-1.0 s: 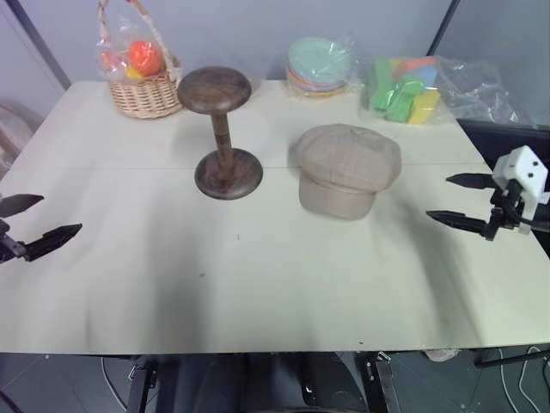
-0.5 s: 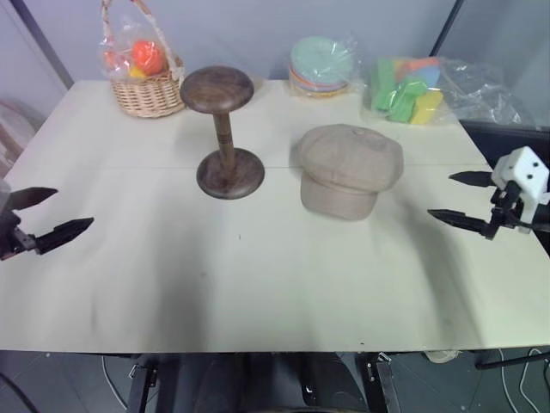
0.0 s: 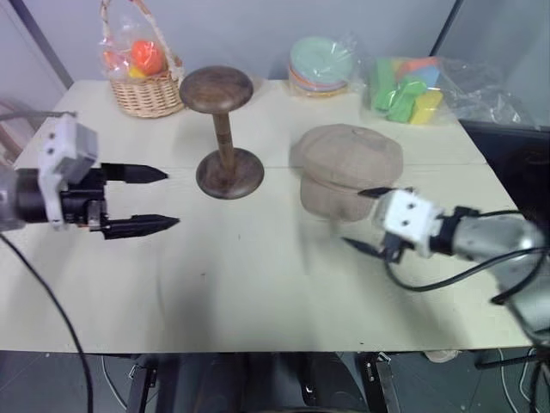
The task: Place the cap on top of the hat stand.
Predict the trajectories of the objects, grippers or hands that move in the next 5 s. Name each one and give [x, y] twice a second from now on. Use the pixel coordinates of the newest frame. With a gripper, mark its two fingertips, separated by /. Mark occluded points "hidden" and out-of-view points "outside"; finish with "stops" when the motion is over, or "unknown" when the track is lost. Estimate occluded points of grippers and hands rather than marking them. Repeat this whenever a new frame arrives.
beige cap: [349, 169] [349, 169] [347, 164] [352, 94] [203, 22] [192, 77] [205, 119] [205, 119] [211, 114] [219, 113] [227, 114]
left gripper: [168, 176]/[180, 220] [217, 177]/[220, 224] [218, 174]/[223, 219] [162, 138]/[183, 176] [0, 108]/[78, 140] [52, 126]/[107, 159] [117, 151]/[154, 187] [184, 161]/[209, 203] [220, 146]/[227, 176] [212, 146]/[212, 165] [209, 146]/[203, 158]
right gripper: [357, 193]/[341, 238] [340, 189]/[328, 221] [336, 188]/[332, 202] [319, 124]/[321, 127] [235, 34]/[215, 60] [226, 102]/[223, 132] [238, 157]/[238, 194] [337, 160]/[330, 206] [367, 109]/[359, 154] [371, 105]/[361, 151] [375, 102]/[363, 148]

